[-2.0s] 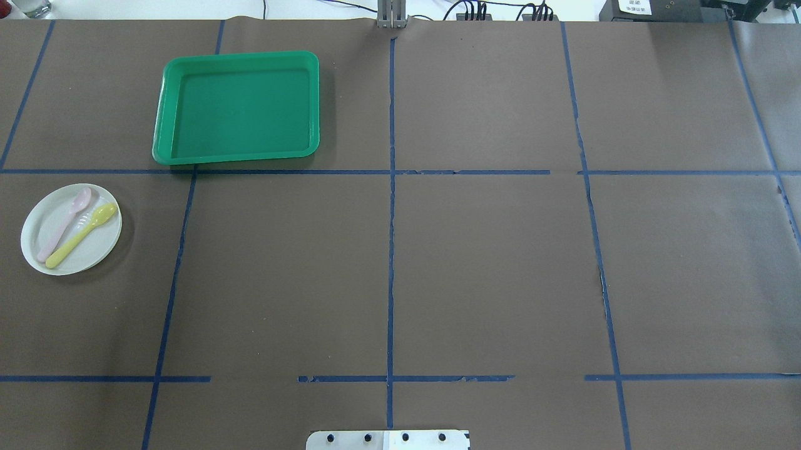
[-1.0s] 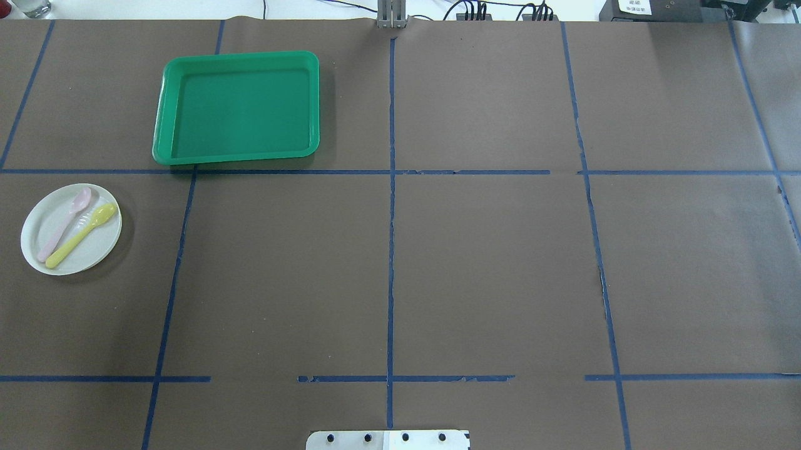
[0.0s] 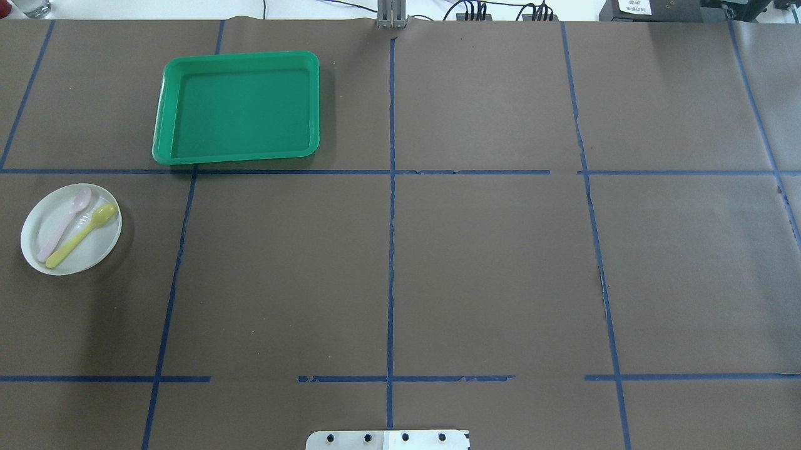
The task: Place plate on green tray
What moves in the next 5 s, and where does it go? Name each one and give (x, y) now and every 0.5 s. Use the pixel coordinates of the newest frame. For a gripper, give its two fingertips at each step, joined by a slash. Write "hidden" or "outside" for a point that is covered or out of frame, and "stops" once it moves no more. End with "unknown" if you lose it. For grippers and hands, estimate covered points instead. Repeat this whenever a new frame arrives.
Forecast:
white plate: (71, 229) (71, 229) (71, 229) (72, 229) (74, 229) (76, 229) (78, 234) (70, 228) (103, 169) (179, 124) (214, 110)
pink plastic spoon: (66, 222) (66, 222) (66, 222) (67, 222) (69, 222) (71, 222) (73, 229) (64, 223) (95, 166) (168, 123) (202, 111)
yellow plastic spoon: (83, 234) (83, 234) (83, 234) (83, 234) (85, 234) (87, 234) (92, 239) (83, 233) (117, 173) (191, 125) (224, 109)
black robot gripper: outside (36, 200)/(5, 220) (42, 207)/(21, 221) (48, 215)/(38, 221) (47, 217)/(39, 222) (46, 220)/(41, 222) (44, 226)/(39, 228) (35, 223)/(30, 227) (64, 171)/(59, 174) (139, 135)/(134, 137) (177, 126)/(172, 129)

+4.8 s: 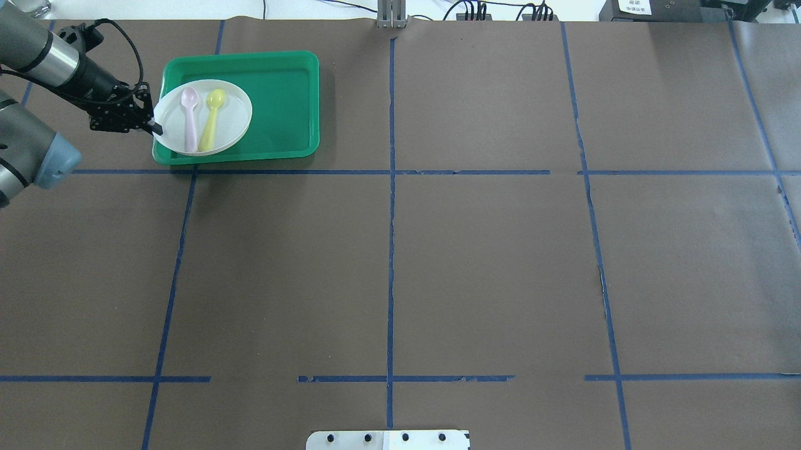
white plate: (202, 117) (228, 102) (238, 89) (241, 96) stops
pink plastic spoon: (190, 117) (215, 105) (224, 93) (228, 100) stops
yellow plastic spoon: (213, 117) (237, 100) (245, 87) (249, 95) (252, 101) stops
black robot gripper: (163, 130)/(158, 132) (194, 122)/(189, 125) (209, 115)/(204, 118) (208, 114)/(190, 129) (196, 106)/(165, 130) (147, 78)/(107, 97) (89, 69)/(51, 84) (26, 77)/(0, 91) outside outside outside

